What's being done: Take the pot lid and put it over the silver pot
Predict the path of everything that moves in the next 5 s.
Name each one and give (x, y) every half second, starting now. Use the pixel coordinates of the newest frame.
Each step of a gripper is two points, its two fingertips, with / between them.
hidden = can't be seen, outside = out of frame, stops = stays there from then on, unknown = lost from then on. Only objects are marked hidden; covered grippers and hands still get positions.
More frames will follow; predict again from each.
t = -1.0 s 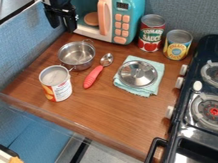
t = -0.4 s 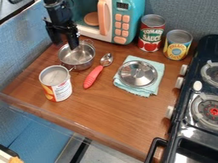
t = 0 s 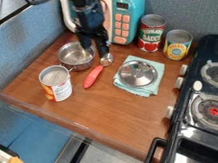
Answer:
silver pot lid: (138, 74) (138, 74) (138, 74) (138, 75) (138, 75) (127, 60) (100, 54) (74, 48) (71, 51) (73, 52) (75, 53)
black robot gripper: (87, 49)/(104, 57) (106, 58)/(124, 68) (121, 67)/(140, 77) (129, 74)/(144, 80) (133, 75)/(138, 77) (124, 60)/(129, 62) (98, 54)/(102, 55) (71, 47)/(75, 49) (68, 51)/(72, 52) (70, 51)/(75, 53) (68, 43)/(80, 46)

